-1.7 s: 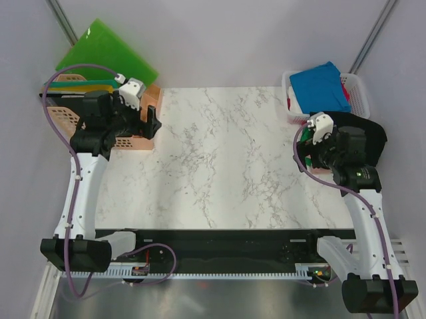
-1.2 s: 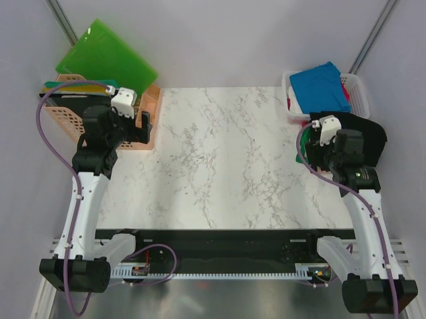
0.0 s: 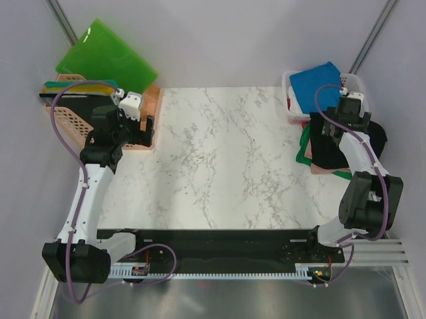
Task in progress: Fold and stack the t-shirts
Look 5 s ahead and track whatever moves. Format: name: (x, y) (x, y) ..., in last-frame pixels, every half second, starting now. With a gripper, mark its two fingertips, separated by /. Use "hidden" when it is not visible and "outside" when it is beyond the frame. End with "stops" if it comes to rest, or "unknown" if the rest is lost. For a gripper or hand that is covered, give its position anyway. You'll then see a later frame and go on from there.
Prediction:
stack of folded shirts with black top: (341, 144) (340, 144) (341, 158) (343, 178) stops
robot's left gripper: (130, 124)/(154, 131) (131, 127)/(154, 134) (132, 130)/(155, 138) (133, 133)/(156, 140) (137, 135)/(159, 143) (132, 138)/(154, 147) (137, 139)/(158, 147) (137, 144)/(158, 152) (138, 146)/(159, 154) stops
robot's right gripper: (333, 131)/(358, 135) (331, 134)/(352, 139) (333, 152)/(355, 153) (334, 178)/(356, 175) (344, 155)/(372, 147) (338, 96)/(361, 96) (303, 100)/(322, 100) (305, 114)/(324, 115) (305, 120)/(324, 119) (308, 106)/(325, 105) (317, 106)/(317, 106)

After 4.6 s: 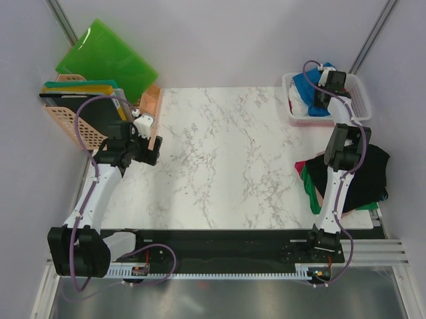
blue t-shirt: (315, 89) (314, 95) (298, 77) (269, 122) (244, 162) (239, 176) (235, 189) (234, 192) (235, 188) (246, 147) (270, 86)
robot's right gripper: (315, 104)/(317, 104) (318, 105)/(318, 105) (314, 68)/(314, 68) (273, 123)/(273, 123) (251, 147)/(254, 125) (261, 168)/(270, 152) (245, 163)/(252, 155) (236, 164)/(243, 157) (238, 163)/(241, 161) (251, 100)/(251, 100) (266, 91)/(266, 91)

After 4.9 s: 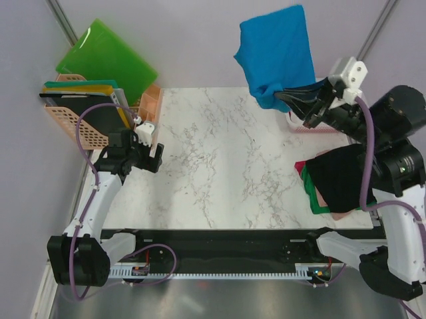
blue t-shirt: (277, 56) (251, 173) (254, 149) (253, 153) (253, 154) (253, 154) (252, 155) (241, 147) (244, 167) (245, 165) (242, 155)
robot's right gripper: (275, 89)/(275, 89) (266, 98)/(266, 98) (257, 110)/(257, 110) (252, 133)/(266, 114) (251, 159)/(256, 153) (256, 185)/(262, 176) (254, 191)/(255, 189) (247, 126)/(247, 126) (261, 109)/(261, 109) (254, 107)/(254, 107) (226, 96)/(227, 95)

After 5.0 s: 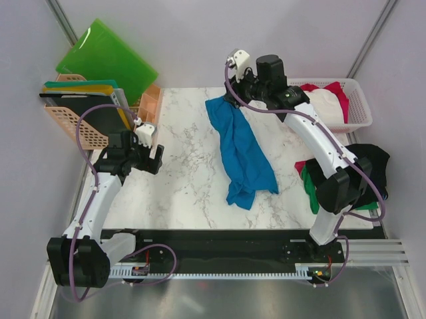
blue t-shirt: (242, 154) (240, 158) (240, 159) (240, 159) (240, 159) (240, 159) (237, 156) (246, 144) (249, 155) (252, 169) (268, 146)
robot's right gripper: (224, 98)/(232, 89) (257, 131)/(263, 122) (258, 202)/(262, 190) (245, 215)/(247, 204) (242, 213)/(245, 201) (243, 208)/(244, 201) (232, 171)/(232, 171) (310, 81)/(310, 81) (265, 111)/(265, 111) (264, 106)/(264, 106) (308, 63)/(308, 63)

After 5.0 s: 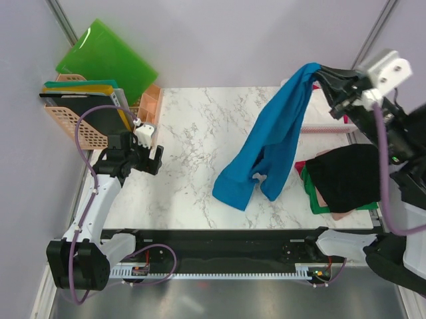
blue t-shirt: (270, 143) (279, 151) (239, 152) (234, 153) (232, 154) (232, 154) (233, 153) (237, 151) stops
robot's right gripper: (313, 63)/(313, 63) (294, 63)/(294, 63) (218, 74)/(228, 62) (262, 104)/(276, 90) (268, 191)/(277, 178) (264, 186)/(272, 175) (276, 166)/(276, 166) (292, 144)/(304, 134) (279, 187)/(285, 176) (277, 206)/(280, 196) (268, 209)/(271, 199)

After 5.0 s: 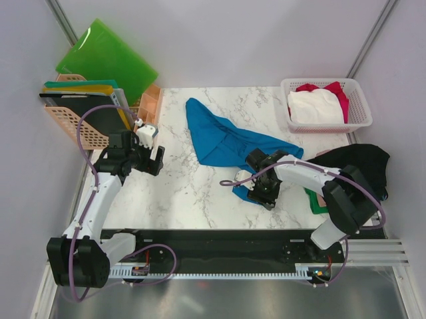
blue t-shirt: (238, 151) (238, 151) (230, 152) (229, 160) (229, 163) (229, 163) (229, 163) (228, 164) (226, 164) (223, 165) (222, 165)
robot's right gripper: (268, 209)/(270, 199) (266, 205)/(266, 205) (213, 182)/(213, 182) (216, 205)/(216, 192) (218, 202)/(221, 190) (217, 187)/(223, 176) (215, 192)/(220, 182) (216, 186)/(216, 186) (200, 166)/(200, 166) (187, 188)/(191, 175) (199, 210)/(201, 196)

